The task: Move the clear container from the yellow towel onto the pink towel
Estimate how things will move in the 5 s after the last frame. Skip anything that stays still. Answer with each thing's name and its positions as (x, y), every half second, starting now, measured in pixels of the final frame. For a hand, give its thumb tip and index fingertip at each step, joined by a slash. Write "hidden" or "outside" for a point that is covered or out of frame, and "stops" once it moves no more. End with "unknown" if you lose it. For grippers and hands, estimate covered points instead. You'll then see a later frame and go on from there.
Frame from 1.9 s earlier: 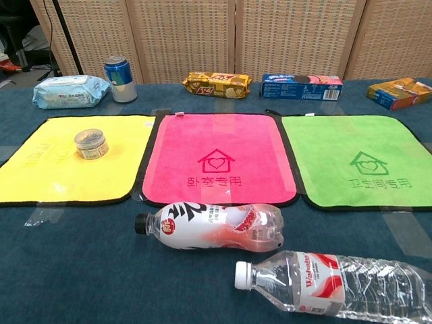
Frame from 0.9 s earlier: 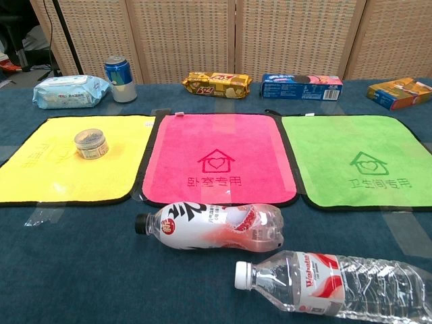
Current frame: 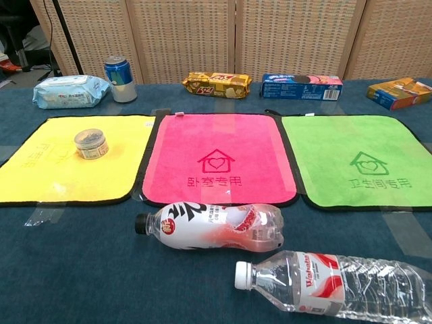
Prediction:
small clear round container: (91, 144) (91, 144) (91, 144) (91, 144) (91, 144) (91, 144) (91, 144) (101, 144) (115, 144) (128, 144) (137, 146)
left robot hand: outside outside outside (31, 104)/(32, 112) (49, 108)/(50, 116) (62, 111)/(61, 117) (74, 112)/(73, 117) (90, 112)/(88, 116) (105, 111)/(103, 115) (119, 111)/(116, 115) (129, 113)/(126, 117)

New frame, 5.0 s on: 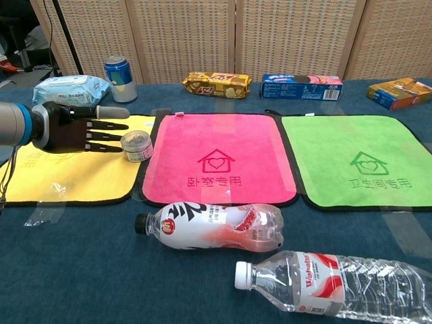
small clear round container: (137, 146) (146, 147) (158, 148) (169, 151) (184, 153) (200, 155) (214, 158) (217, 159) stops
left robot hand: (129, 113)/(126, 117) (140, 113)/(136, 117) (153, 113)/(149, 116) (166, 119)/(161, 120) (183, 122)/(177, 122) (200, 125)/(192, 124) (216, 128)/(207, 126) (188, 125)/(184, 109) (85, 121)/(97, 65) outside outside

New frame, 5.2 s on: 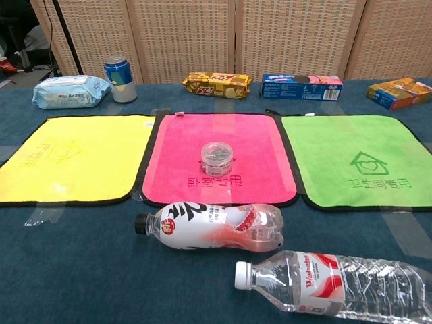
small clear round container: (217, 159) (217, 159) (217, 159) (217, 159) (217, 159) (217, 159) hidden hidden hidden (234, 155) (257, 150)
right robot hand: outside (431, 155)/(378, 111) (359, 175)/(291, 132) (318, 185)/(249, 155) (287, 177)/(225, 155) (250, 175)/(199, 158) (229, 178)/(184, 166) (224, 175)/(184, 166) (232, 168)/(196, 159) (249, 162)/(215, 152) (270, 155)/(238, 145)

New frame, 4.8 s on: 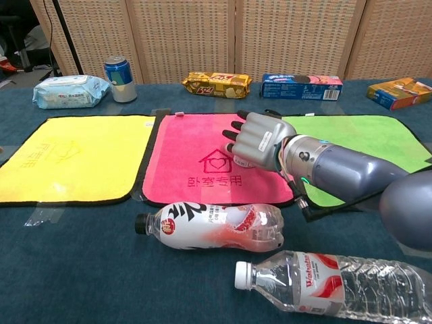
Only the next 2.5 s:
small clear round container: (247, 152) (272, 146) (294, 143) (319, 141) (338, 142) (343, 142)
right robot hand: (260, 157)/(227, 147) (285, 152)/(254, 142) (306, 148)/(277, 137) (331, 146)/(302, 135) (345, 143)/(317, 132) (334, 136)/(299, 101)

